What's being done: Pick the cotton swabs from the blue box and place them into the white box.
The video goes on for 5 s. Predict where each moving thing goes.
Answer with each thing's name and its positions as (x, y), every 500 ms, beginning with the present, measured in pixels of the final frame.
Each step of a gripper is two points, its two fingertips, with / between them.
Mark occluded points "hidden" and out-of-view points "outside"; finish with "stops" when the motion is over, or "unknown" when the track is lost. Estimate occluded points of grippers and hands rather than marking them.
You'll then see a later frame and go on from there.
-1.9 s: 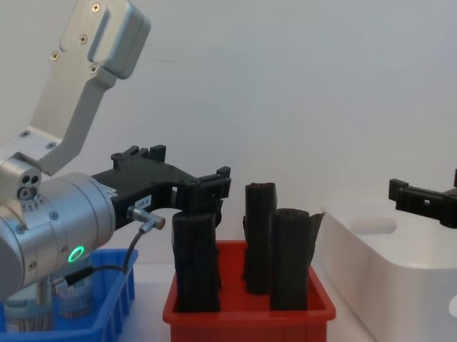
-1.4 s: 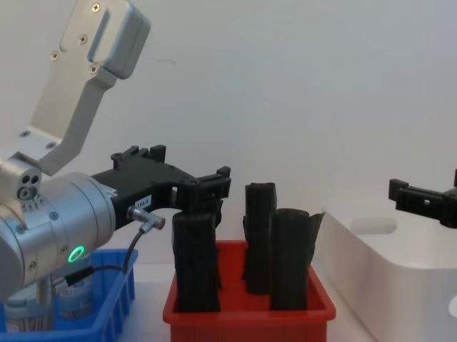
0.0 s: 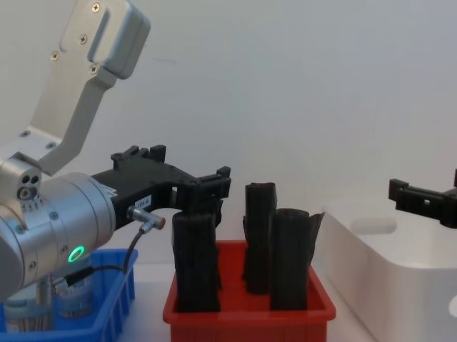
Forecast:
black roll of garbage bags: (290, 268) (290, 268) (290, 268) (290, 268) (290, 268) (290, 268) (289, 267) (288, 266) (288, 266) (288, 265) (297, 221)
right gripper: (395, 190)/(456, 180) (395, 190)/(456, 180) (383, 189)/(445, 177) (343, 197)/(400, 186) (290, 212)/(337, 201) (257, 216)/(305, 203) (247, 220)/(296, 205) (246, 227)/(295, 211) (252, 231)/(291, 217) (256, 228)/(289, 215) (271, 174)/(303, 164)

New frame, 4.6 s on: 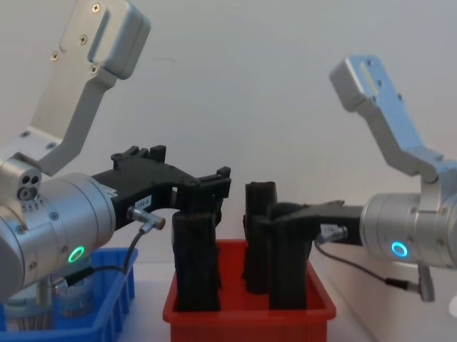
black roll of garbage bags: (288, 264) (299, 210) (341, 120) (406, 61) (426, 92) (413, 181) (405, 245) (404, 261) stops
left gripper: (224, 180)/(159, 155) (224, 180)/(159, 155) (224, 180)/(159, 155) (224, 180)/(159, 155) (224, 180)/(159, 155) (224, 180)/(159, 155) (218, 181)/(153, 156) (180, 190)/(112, 166) (103, 211)/(32, 189) (98, 227)/(29, 210) (121, 238)/(58, 225)
right gripper: (256, 227)/(289, 214) (274, 161)/(307, 151) (319, 70)/(351, 62) (387, 11)/(417, 6) (403, 48)/(432, 44) (375, 91)/(419, 79) (356, 120)/(409, 103) (352, 126)/(407, 108) stops

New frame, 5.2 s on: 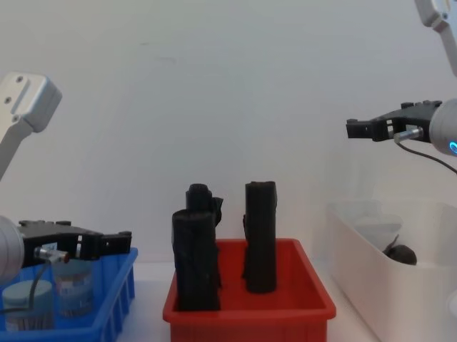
cotton swab jar with light blue lid: (29, 314) (29, 314) (29, 314) (29, 314) (29, 314) (29, 314) (28, 312) (30, 307) (40, 275) (66, 209) (116, 130)
left gripper: (126, 242)/(64, 230) (105, 255)/(43, 240) (83, 269)/(19, 254) (67, 286)/(3, 271) (57, 300)/(0, 285) (56, 303)/(0, 290) (54, 300)/(5, 291) (54, 294)/(8, 286) (63, 258)/(18, 253) (87, 190)/(41, 188) (134, 113)/(89, 113)
right gripper: (351, 128)/(406, 110) (351, 128)/(406, 110) (351, 128)/(406, 110) (351, 128)/(406, 110) (351, 128)/(406, 110) (351, 128)/(406, 110) (351, 128)/(406, 110) (351, 128)/(406, 110) (351, 128)/(405, 110) (340, 130)/(392, 111) (313, 142)/(361, 120)

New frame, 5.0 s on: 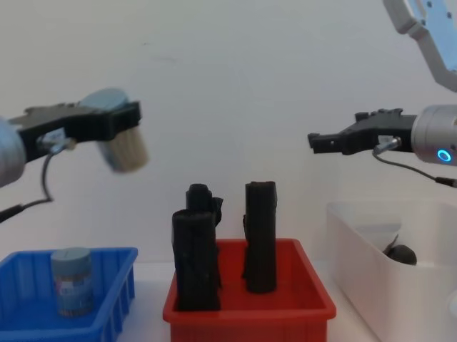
cotton swab jar with light blue lid: (116, 130) (158, 98) (182, 84) (191, 82) (190, 88) (195, 95) (198, 99) (199, 102) (198, 102) (198, 101) (214, 109)
left gripper: (134, 113)/(89, 113) (176, 79)/(132, 81) (199, 64)/(157, 68) (208, 62)/(166, 66) (208, 67)/(166, 71) (211, 76)/(170, 79) (214, 81)/(173, 84) (216, 84)/(175, 87) (215, 84)/(175, 88) (220, 84)/(170, 86) (224, 85)/(165, 85)
right gripper: (313, 142)/(361, 120) (291, 153)/(333, 128) (272, 150)/(314, 125) (234, 153)/(275, 123) (219, 149)/(261, 117) (204, 145)/(246, 111) (193, 141)/(234, 105) (188, 135)/(226, 103) (187, 132)/(223, 105) (186, 131)/(222, 105) (204, 138)/(237, 113)

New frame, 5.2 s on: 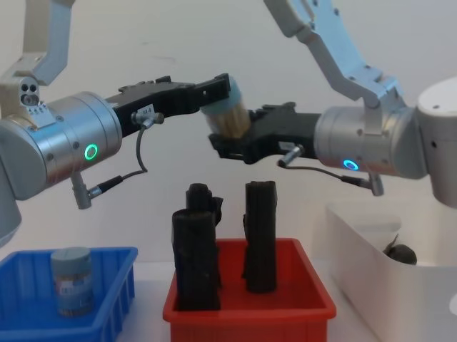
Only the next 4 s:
cotton swab jar with light blue lid: (224, 114) (281, 125) (347, 136) (407, 157) (412, 161) (415, 238) hidden hidden hidden
right gripper: (215, 143)/(248, 118) (268, 150)/(300, 131) (329, 158)/(359, 146) (383, 172)/(410, 169) (387, 171)/(414, 172) (382, 157)/(418, 158) (379, 150)/(420, 152) stops

